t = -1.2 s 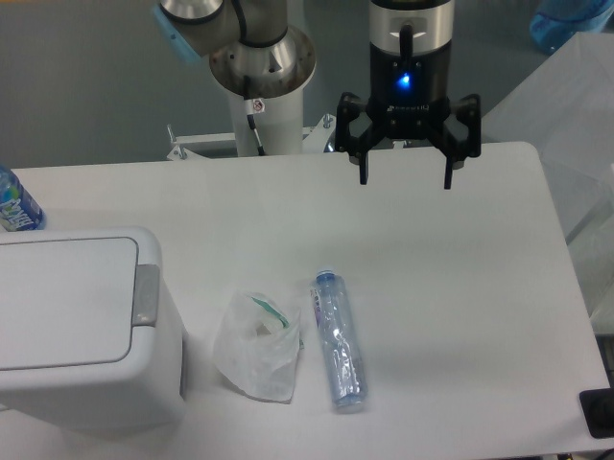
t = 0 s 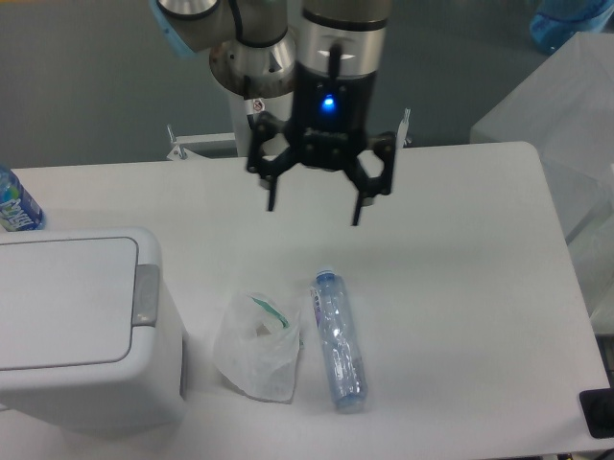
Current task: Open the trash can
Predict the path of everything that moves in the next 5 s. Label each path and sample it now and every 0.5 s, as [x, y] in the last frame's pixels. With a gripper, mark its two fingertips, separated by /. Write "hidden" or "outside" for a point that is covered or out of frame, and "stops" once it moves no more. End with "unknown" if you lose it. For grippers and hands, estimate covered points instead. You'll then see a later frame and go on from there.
gripper: [354, 221]/[276, 207] [279, 271]/[199, 261] [253, 297]/[174, 289] [243, 304]/[166, 296] [238, 305]/[161, 297] [235, 305]/[158, 298] [234, 306]/[158, 299] [233, 306]/[158, 299] [234, 306]/[158, 299] [234, 308]/[159, 300] [250, 301]/[165, 293]

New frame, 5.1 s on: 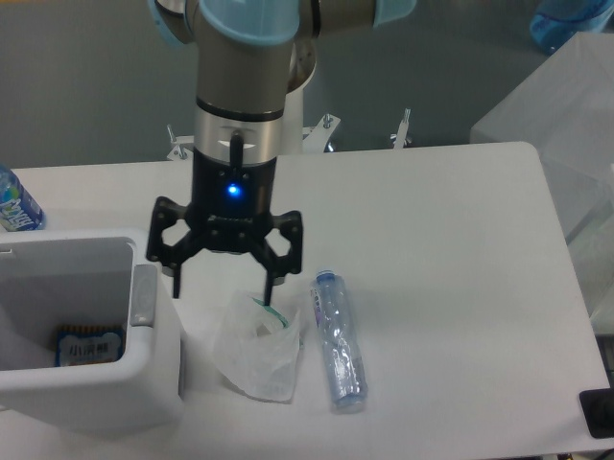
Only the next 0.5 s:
gripper: [260, 300]/[174, 293] [366, 278]/[284, 278]

